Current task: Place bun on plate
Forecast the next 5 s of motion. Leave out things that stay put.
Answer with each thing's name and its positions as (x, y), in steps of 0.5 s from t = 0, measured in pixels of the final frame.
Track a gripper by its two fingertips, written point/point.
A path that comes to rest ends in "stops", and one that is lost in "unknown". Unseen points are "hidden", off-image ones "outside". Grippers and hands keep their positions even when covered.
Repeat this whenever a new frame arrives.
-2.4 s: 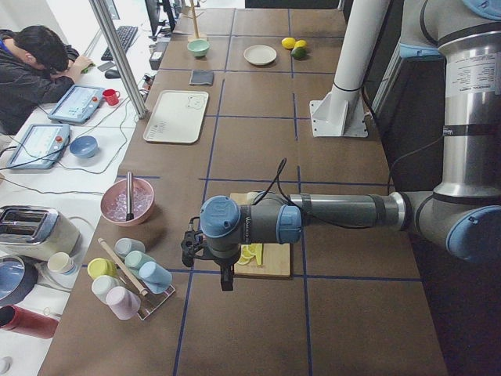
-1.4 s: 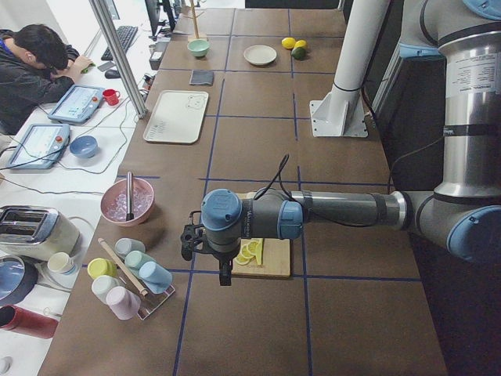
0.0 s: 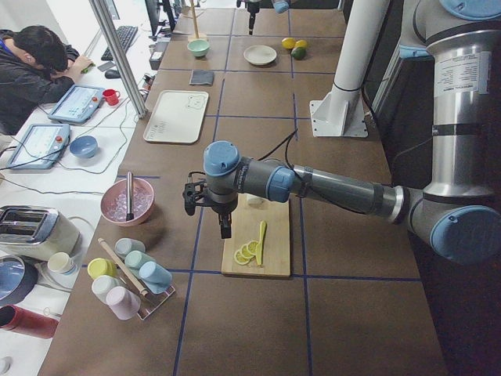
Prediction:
round cream plate: (260, 55) (260, 55) (260, 55) (260, 55) (259, 54) (257, 57) (252, 72) (247, 87) (243, 100) (246, 108) (248, 113)
robot's right gripper: (252, 36)/(253, 30) (259, 46)/(260, 39) (262, 50)/(263, 44) (263, 50)/(264, 46) (263, 49)/(263, 48) (258, 43)/(259, 43) (245, 46)/(245, 46) (243, 73)/(243, 73) (248, 93)/(248, 92) (251, 98)/(252, 98) (250, 98)/(251, 96)

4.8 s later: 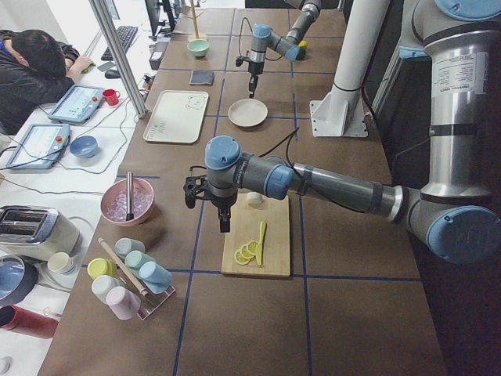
small white bun: (254, 198) (254, 198) (254, 198) (254, 198) (254, 198) (254, 198) (254, 198) (254, 198) (255, 195) (256, 191) (255, 170)
robot's left gripper: (225, 230)/(224, 205) (224, 218)/(224, 195) (233, 190)/(232, 170) (242, 189)/(241, 171) (246, 204)/(245, 186) (252, 207)/(251, 190) (255, 207)/(254, 190) (255, 206)/(255, 192) (256, 205)/(255, 196) (256, 199)/(256, 193) (255, 172)/(255, 167)
robot's right gripper: (252, 99)/(252, 98) (245, 90)/(248, 86) (238, 70)/(243, 64) (236, 52)/(238, 45) (237, 41)/(238, 34) (237, 35)/(238, 29) (237, 34)/(238, 27) (237, 33)/(237, 26) (236, 33)/(237, 26) (236, 32)/(237, 25) (239, 22)/(240, 15)

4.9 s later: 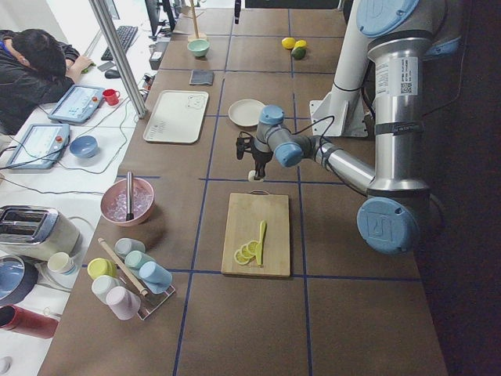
small white bun: (255, 176) (253, 133) (254, 118) (255, 109) (253, 112) (252, 114) (252, 114) (252, 114) hidden hidden (252, 114)
robot's left gripper: (257, 179)/(256, 174) (253, 135)/(253, 131) (255, 114)/(255, 111) (254, 112)/(254, 108) (252, 115)/(252, 111) (252, 117)/(252, 106) (248, 115)/(249, 103) (237, 132)/(241, 119) (216, 164)/(223, 148) (196, 220)/(206, 198) (208, 269)/(215, 240)
robot's right gripper: (238, 24)/(239, 18) (250, 10)/(249, 3) (259, 6)/outside (260, 6)/outside (259, 6)/outside (259, 6)/outside (259, 6)/outside (259, 7)/(258, 1) (254, 6)/(253, 0) stops

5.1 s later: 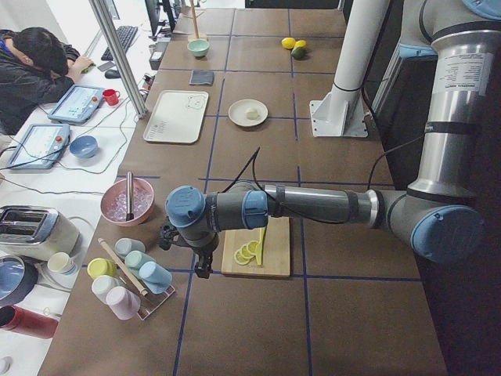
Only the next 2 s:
robot's left gripper: (210, 271)/(216, 242) (211, 275)/(217, 246) (209, 280)/(214, 250) (206, 285)/(211, 255) (205, 285)/(211, 255)

